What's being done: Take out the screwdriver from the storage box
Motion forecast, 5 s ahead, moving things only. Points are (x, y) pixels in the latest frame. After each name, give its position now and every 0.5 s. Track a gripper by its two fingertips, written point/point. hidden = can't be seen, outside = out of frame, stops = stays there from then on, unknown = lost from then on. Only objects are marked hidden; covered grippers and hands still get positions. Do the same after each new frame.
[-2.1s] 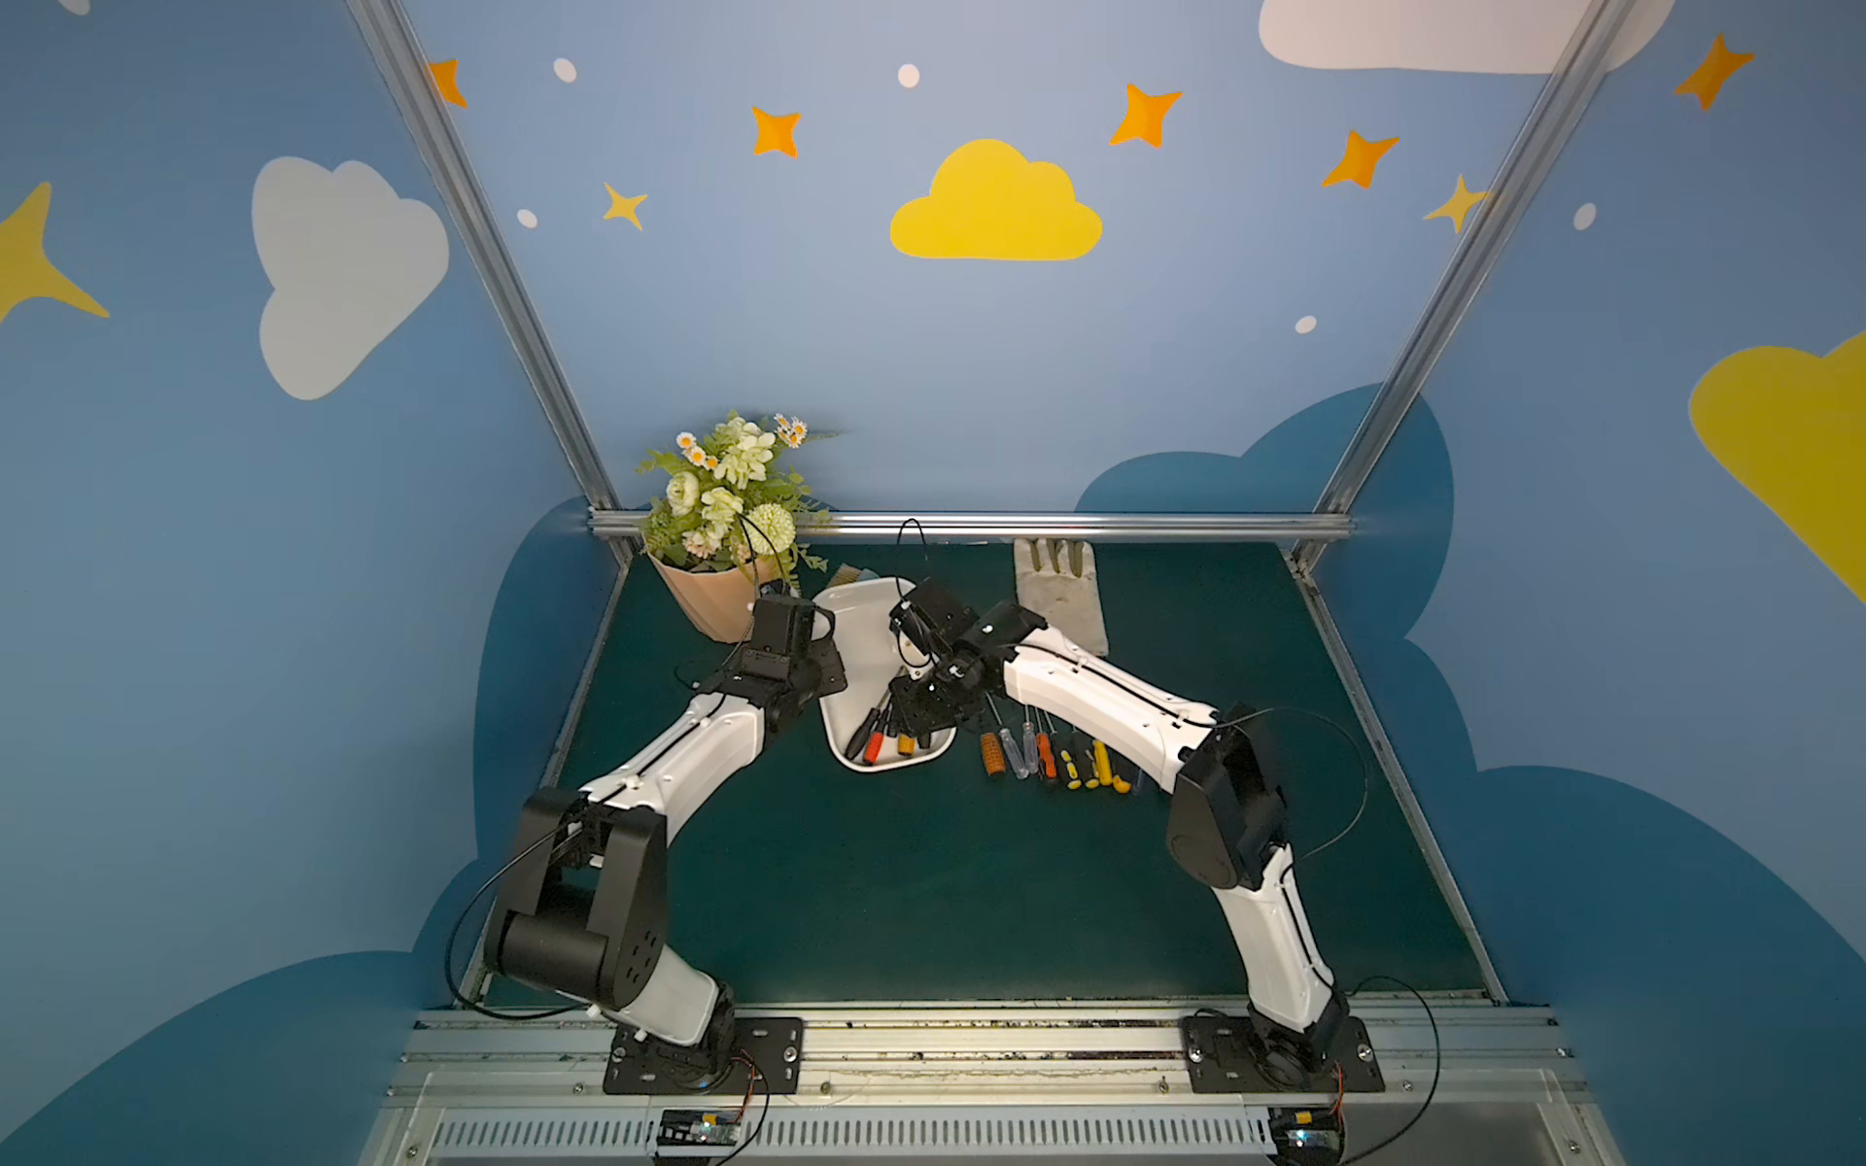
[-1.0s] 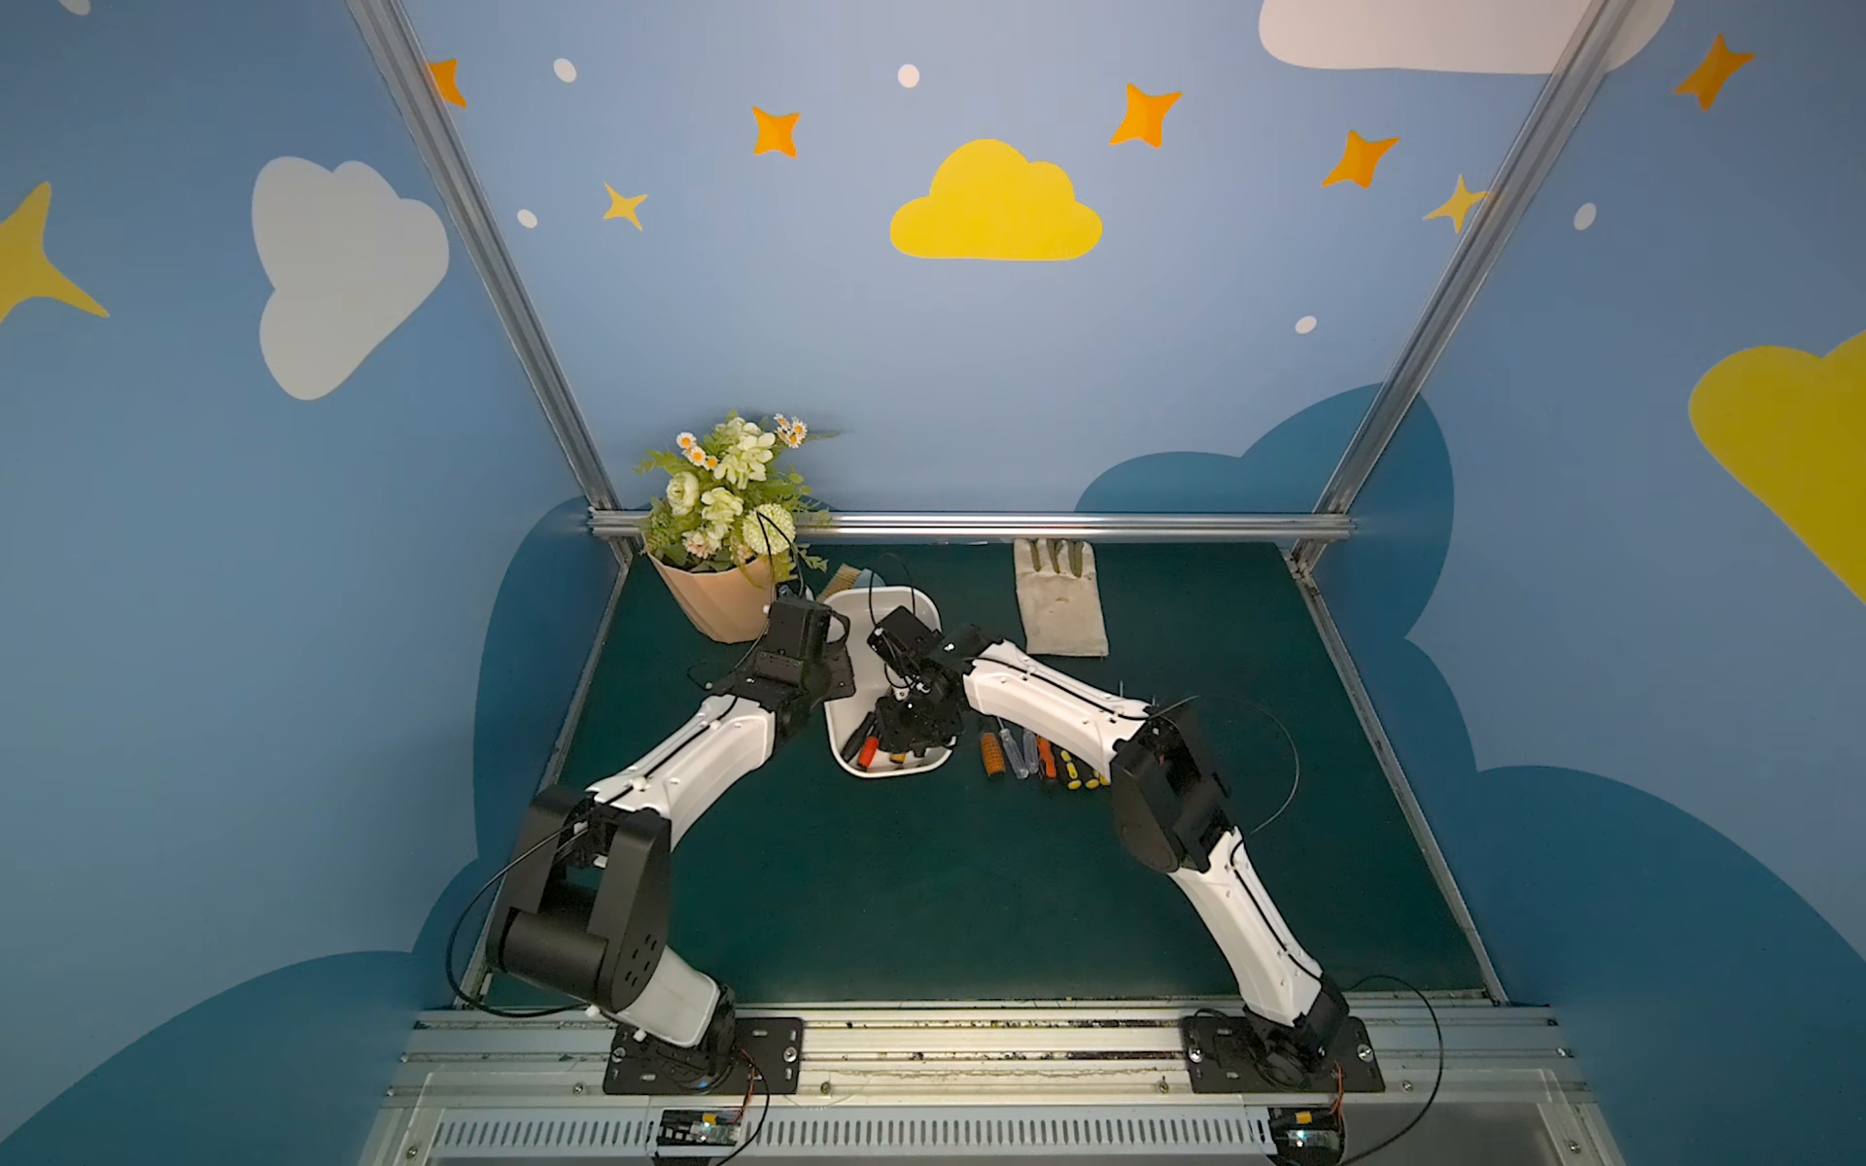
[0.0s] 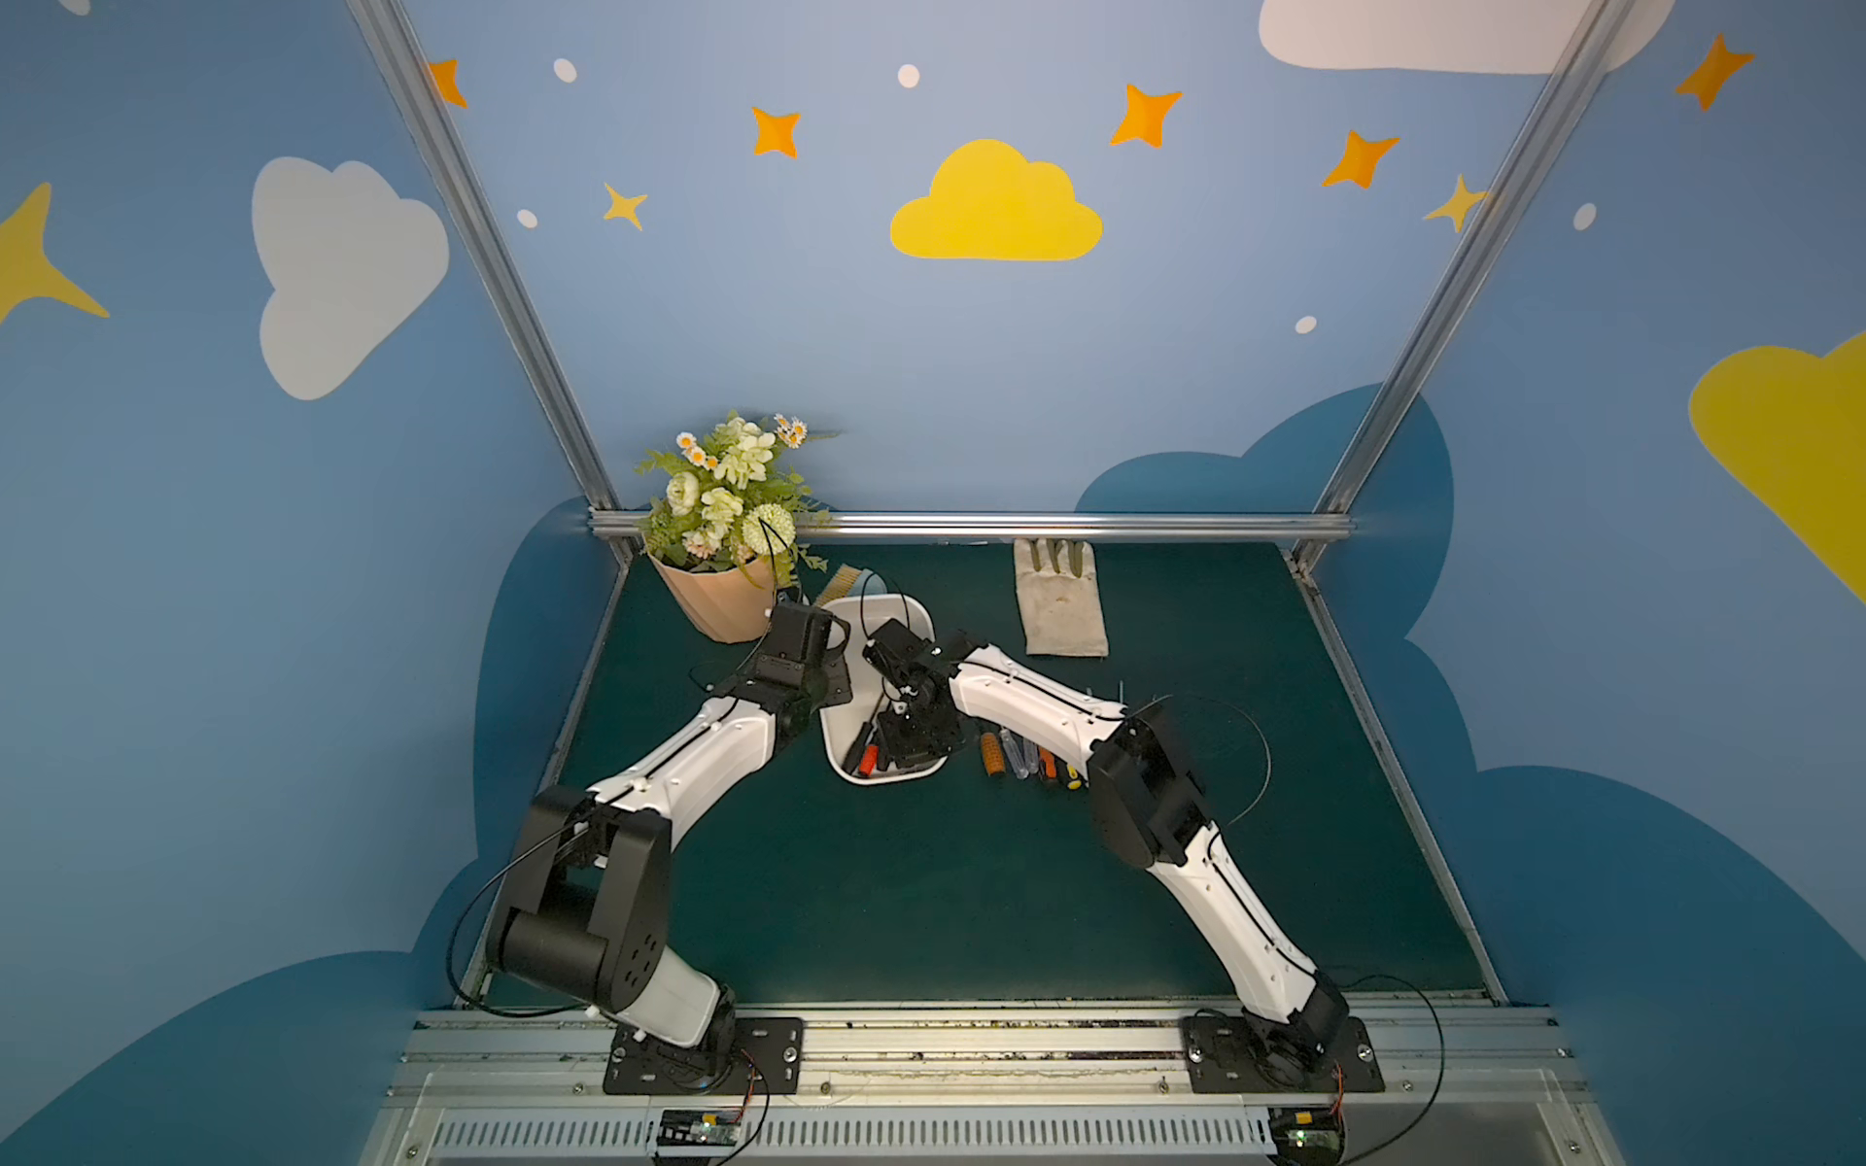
robot's right gripper: (898, 764)/(909, 761) (905, 760)/(916, 756) (902, 736)/(913, 733) (915, 706)/(927, 703) (962, 711)/(974, 708) (968, 757)/(979, 754) (968, 772)/(979, 769) (968, 776)/(982, 772) (968, 776)/(985, 771) (963, 737)/(987, 729) (923, 715)/(947, 709)

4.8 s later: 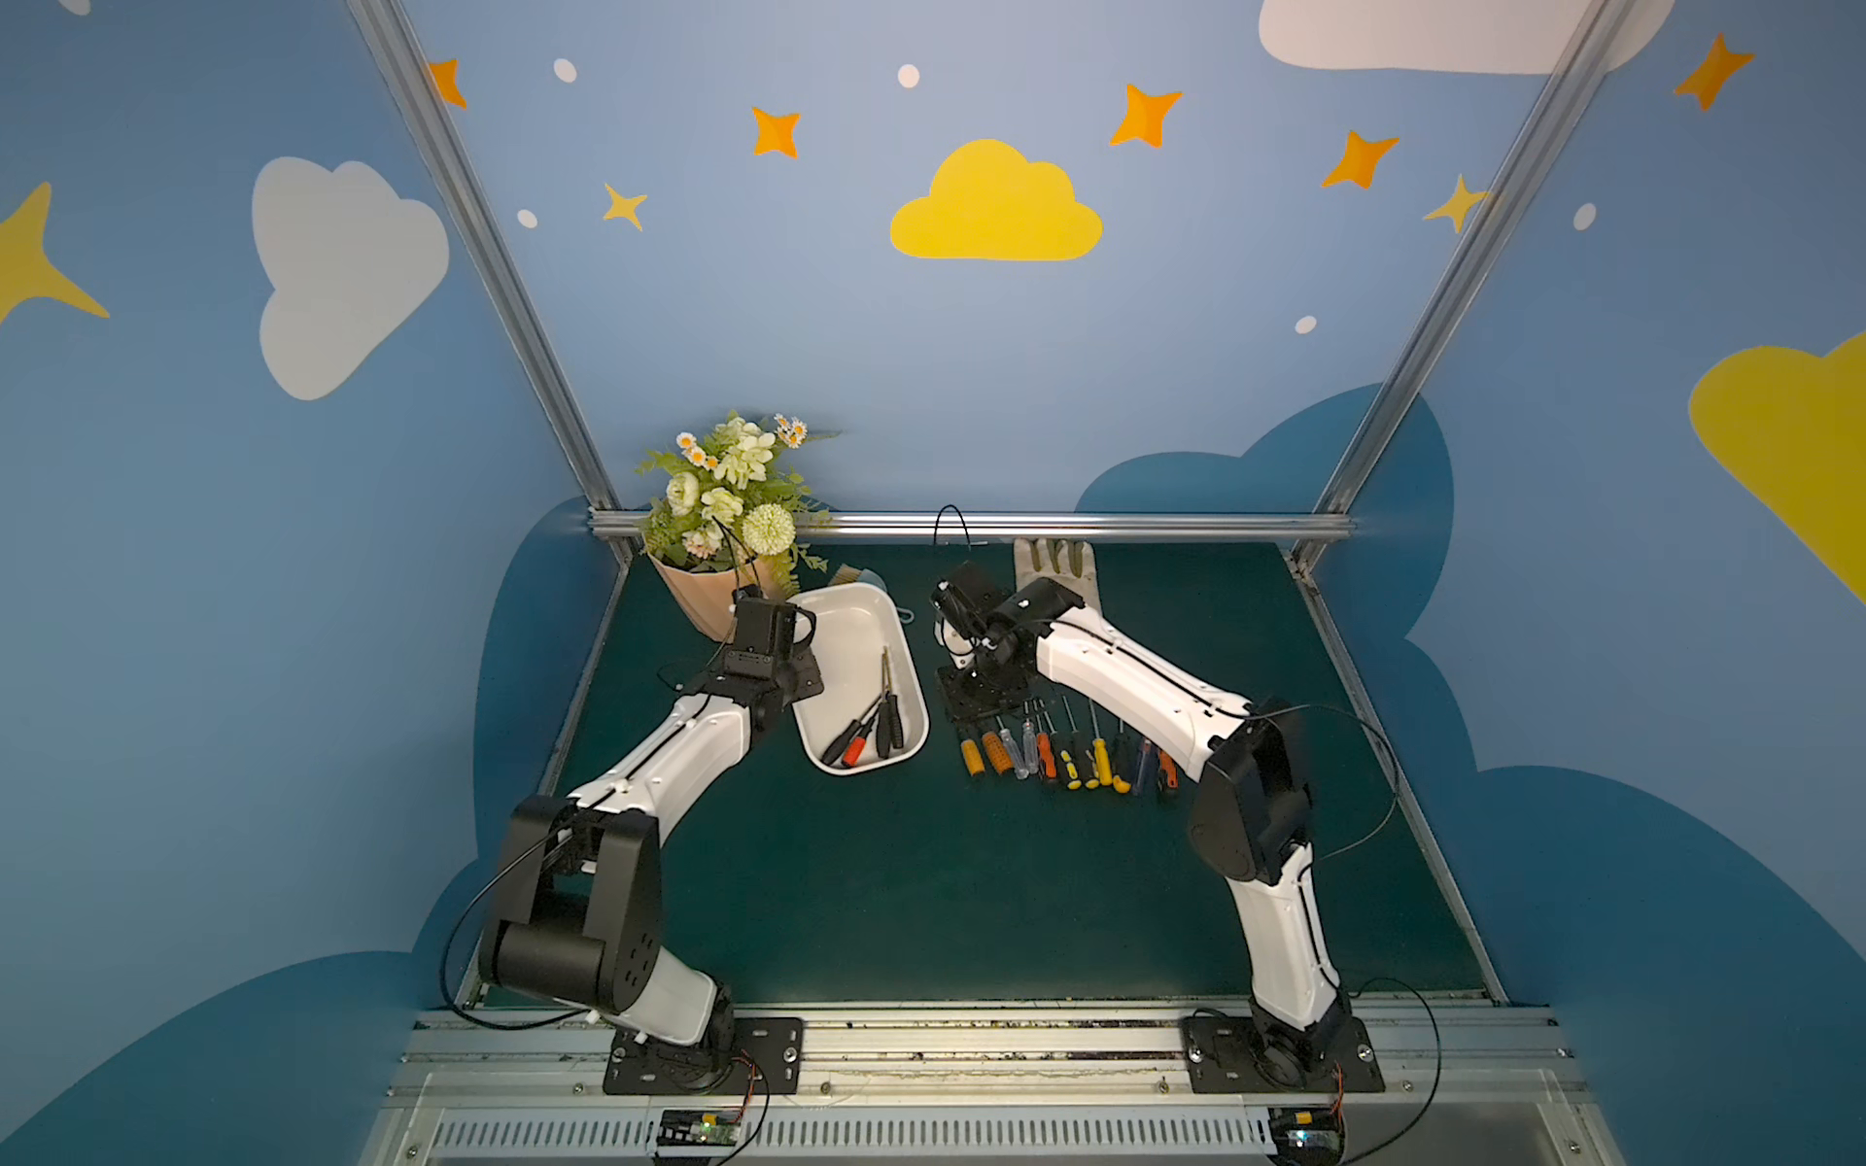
white storage box: (857, 679) (869, 684) (881, 689) (892, 694) (895, 699) (895, 700) (875, 694) (854, 688) (840, 679) stops
dark green-handled screwdriver: (892, 708) (904, 715) (916, 722) (927, 729) (930, 731) (933, 732) (924, 717) (933, 679) (942, 714) (939, 735) (952, 734)
red-and-black screwdriver: (863, 735) (873, 739) (882, 744) (892, 749) (897, 749) (898, 752) (889, 746) (872, 737) (860, 729) stops
small black screwdriver: (883, 726) (891, 733) (899, 739) (907, 746) (912, 749) (915, 749) (907, 737) (886, 729) (875, 717) stops
robot's left gripper: (790, 667)/(793, 666) (813, 672)/(816, 671) (820, 675)/(822, 674) (828, 679)/(830, 679) (827, 685)/(829, 685) (827, 684)/(830, 683) (809, 680)/(811, 680) (785, 677)/(788, 676) (769, 671)/(771, 670) stops
robot's right gripper: (947, 718)/(972, 711) (899, 727)/(919, 722) (909, 747)/(925, 745) (902, 751)/(921, 748) (912, 756)/(923, 754) (914, 757)/(924, 755) (913, 734)/(924, 731) (920, 706)/(930, 704) (933, 735)/(943, 733) (934, 752)/(944, 749) (954, 750)/(964, 748)

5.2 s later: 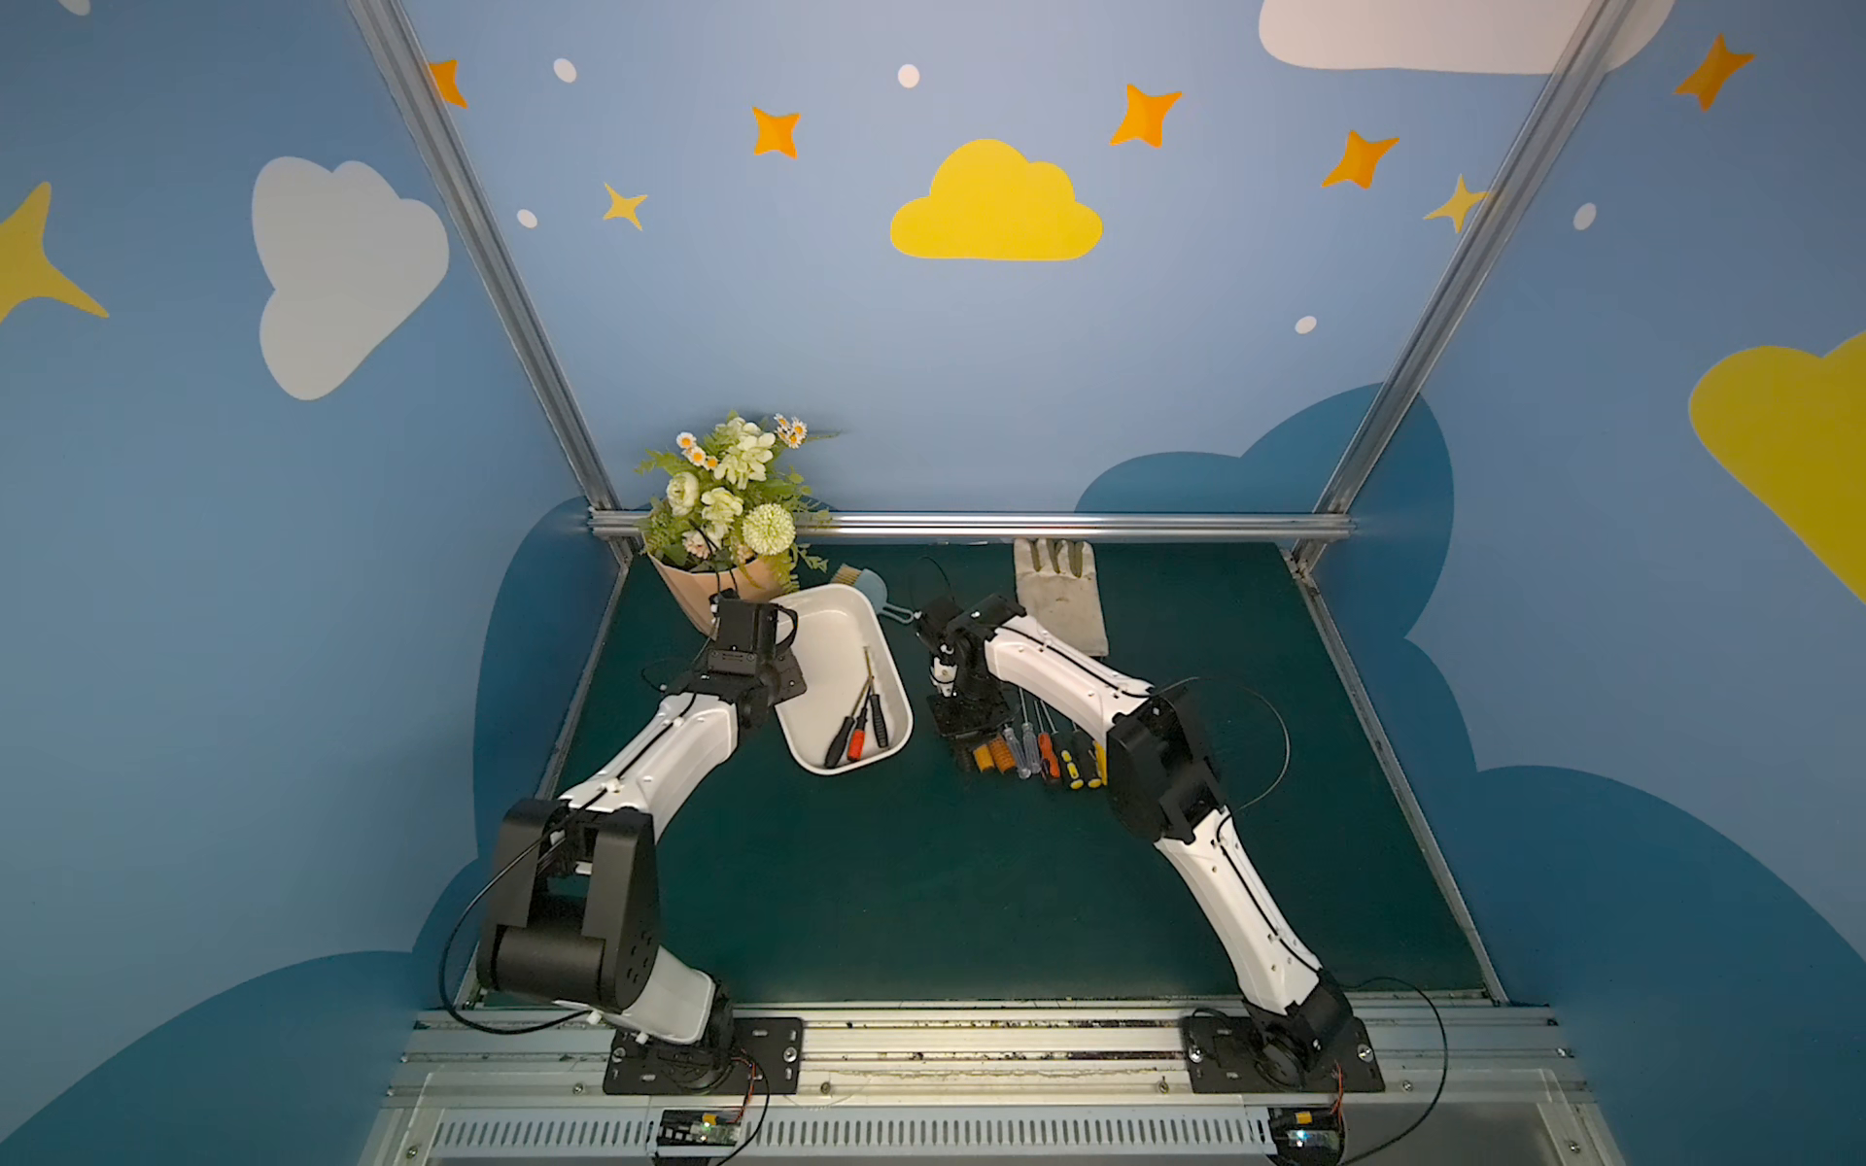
robot's right gripper: (955, 750)/(965, 748) (951, 753)/(967, 750) (946, 754)/(967, 749) (942, 732)/(966, 726) (931, 693)/(955, 686) (893, 709)/(915, 699) (873, 750)/(892, 745) (857, 765)/(877, 764) (873, 747)/(894, 745) (879, 741)/(887, 739) (888, 727)/(897, 724)

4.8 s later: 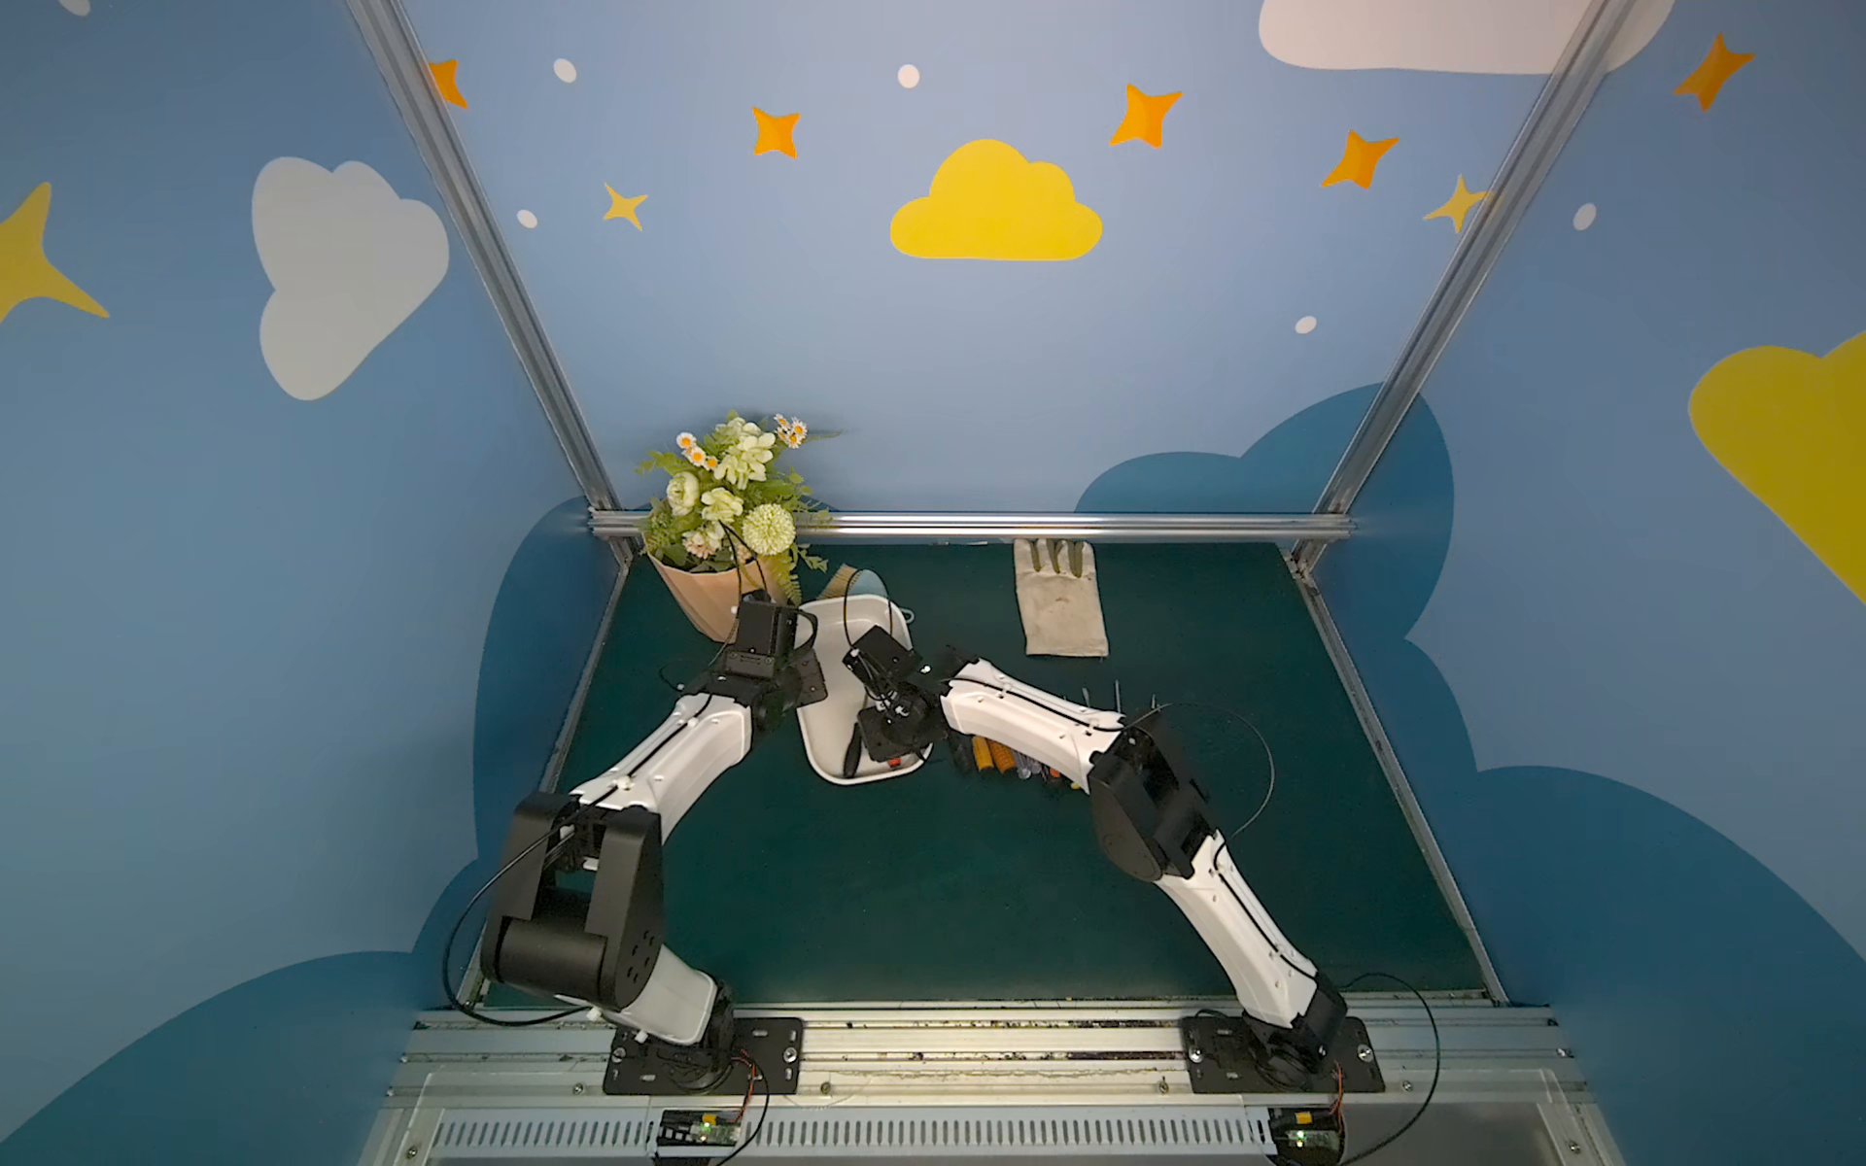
white storage box: (863, 688) (854, 679) (840, 677) stops
red-and-black screwdriver: (889, 740) hidden (915, 688) (933, 700) (930, 738) stops
small black screwdriver: (901, 735) (889, 720) (878, 711) (857, 699) (855, 697) (857, 697) (857, 697) (857, 697) (860, 697) stops
black-handled screwdriver: (857, 737) (860, 732) (849, 727) (828, 717) (826, 717) (828, 717) stops
robot's left gripper: (795, 673)/(798, 672) (787, 671)/(790, 670) (778, 670)/(780, 669) (746, 664)/(748, 663) (744, 665)/(746, 664) (747, 665)/(749, 663) (747, 665)/(750, 663) (747, 665)/(750, 663) (748, 665)/(751, 663) stops
robot's right gripper: (883, 742)/(892, 739) (883, 711)/(892, 708) (889, 701)/(898, 697) (927, 706)/(936, 704) (926, 756)/(935, 753) (930, 762)/(939, 759) (934, 760)/(943, 757) (940, 760)/(952, 756) (936, 761)/(954, 755) (932, 754)/(956, 746) (934, 704)/(959, 696)

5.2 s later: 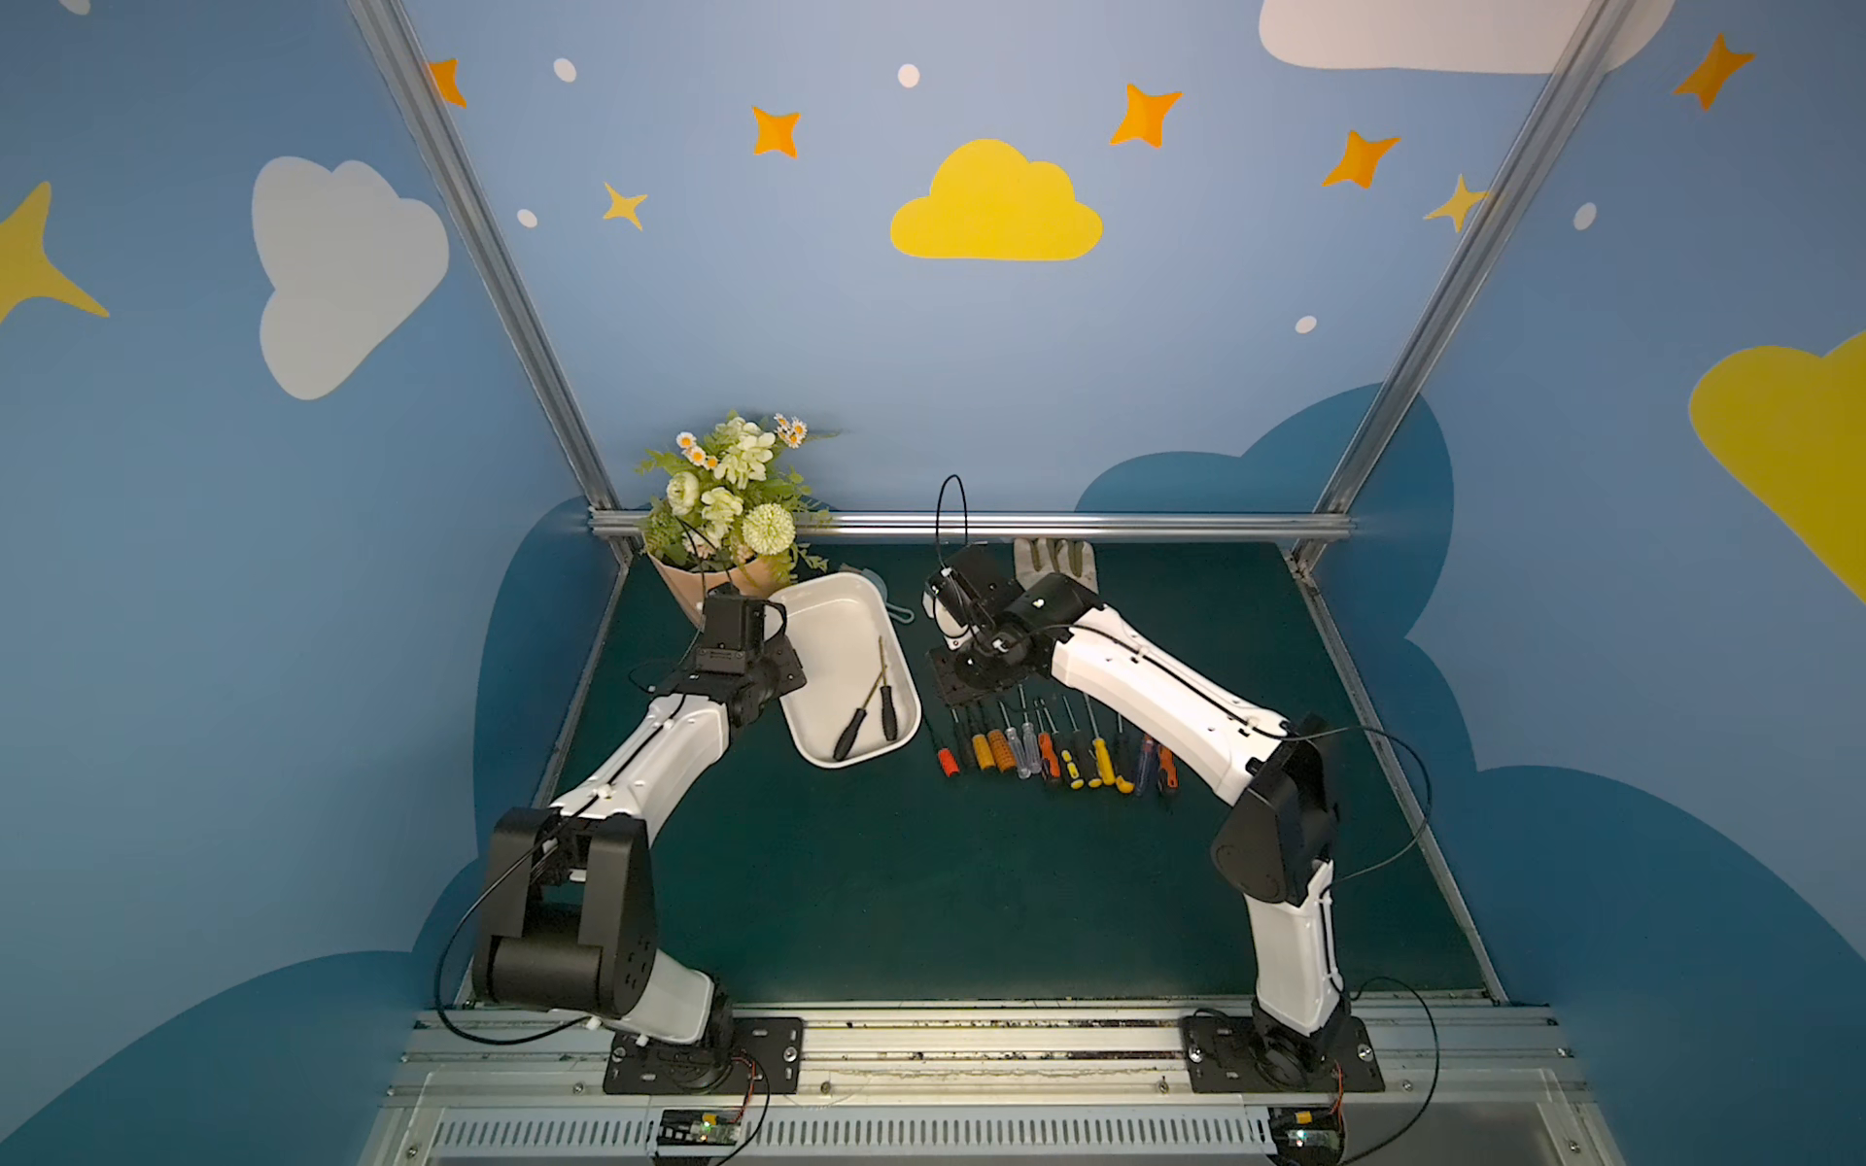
small black screwdriver: (886, 703) (901, 717) (901, 719) (901, 721) (903, 731) (897, 744) (893, 746) (895, 739) (898, 724) (908, 714) (917, 716)
robot's right gripper: (935, 690)/(960, 682) (903, 711)/(928, 701) (898, 725)/(922, 717) (898, 732)/(920, 726) (898, 745)/(918, 739) (892, 761)/(908, 757) (883, 763)/(893, 761) (886, 756)/(896, 753) (885, 742)/(896, 739) (888, 714)/(899, 711) (911, 738)/(921, 734)

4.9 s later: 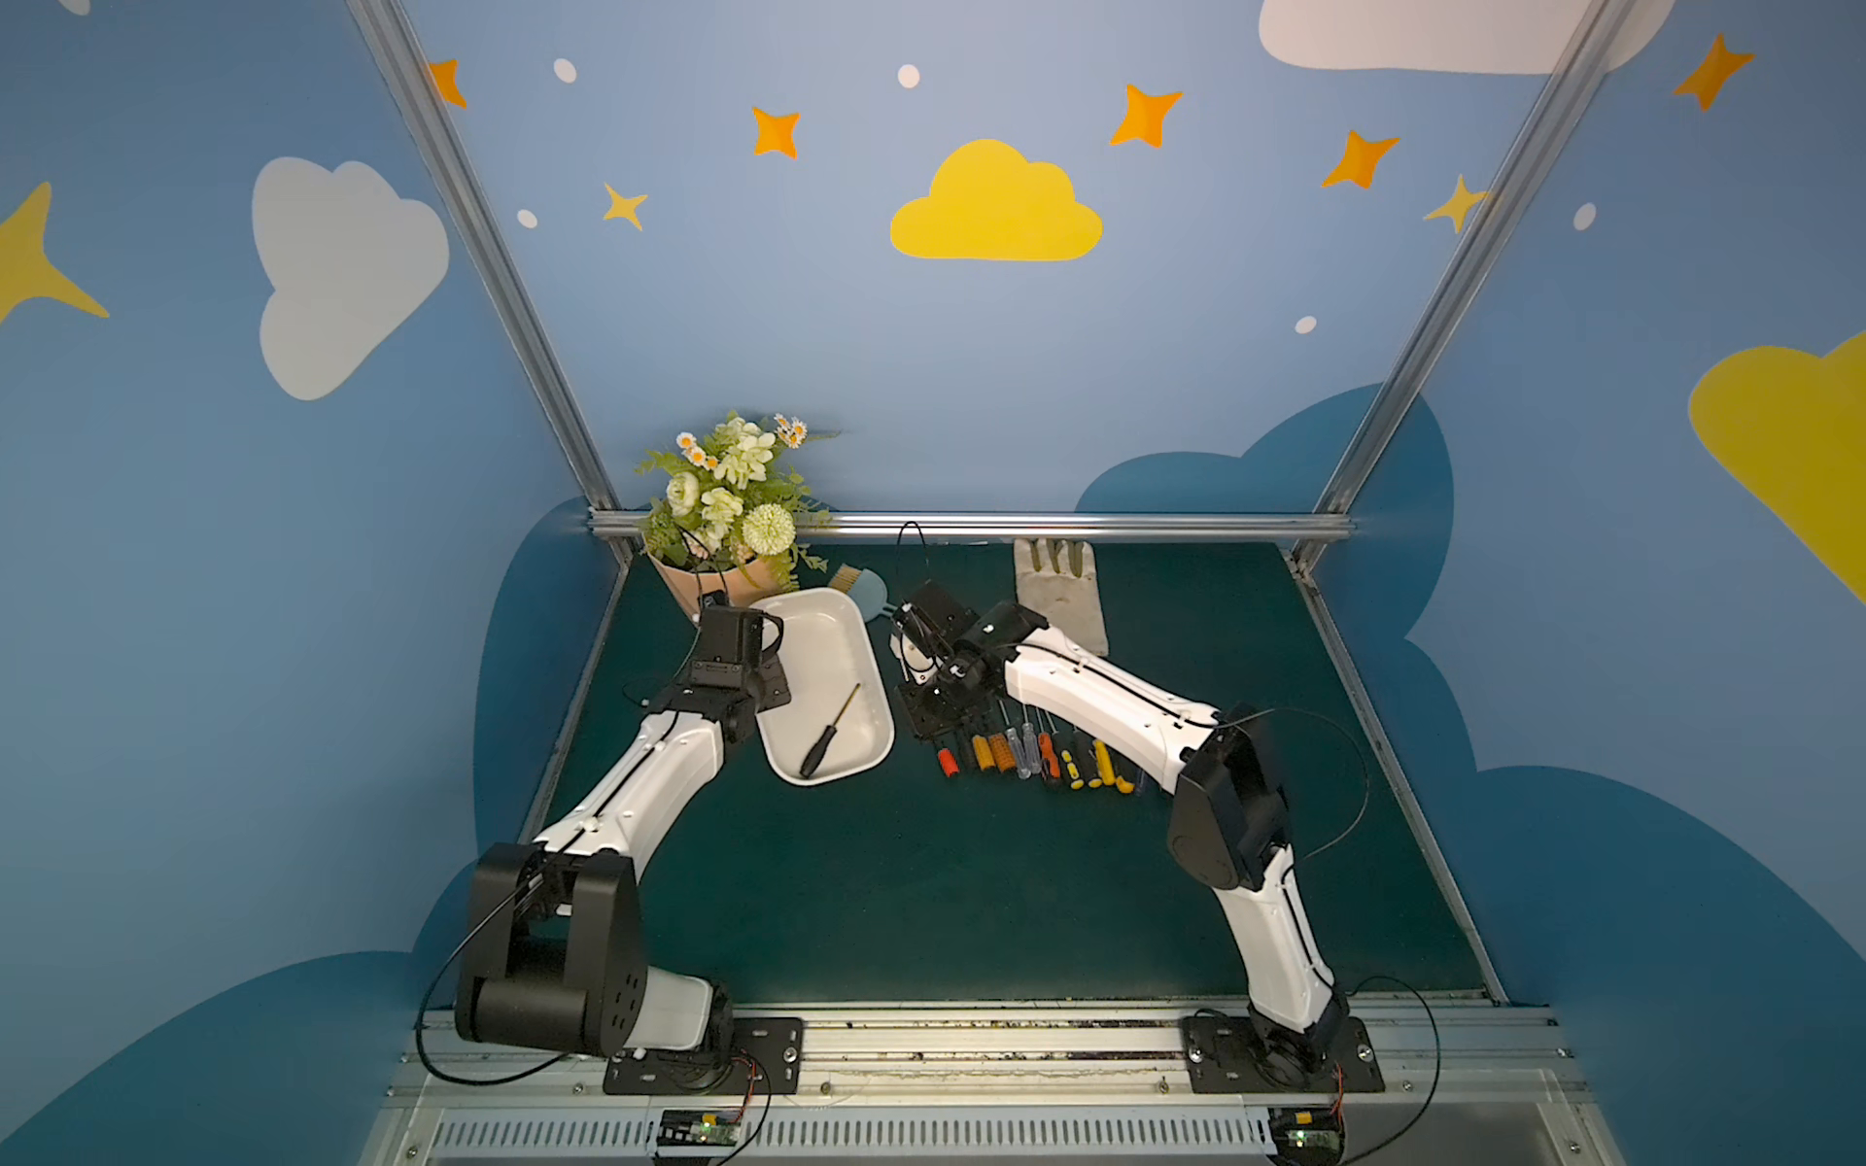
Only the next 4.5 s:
robot's right gripper: (911, 728)/(921, 724) (912, 765)/(923, 761) (920, 770)/(931, 766) (931, 762)/(941, 759) (930, 763)/(943, 759) (929, 764)/(945, 759) (926, 762)/(945, 757) (928, 700)/(948, 695) (883, 699)/(905, 696) (851, 725)/(873, 725)

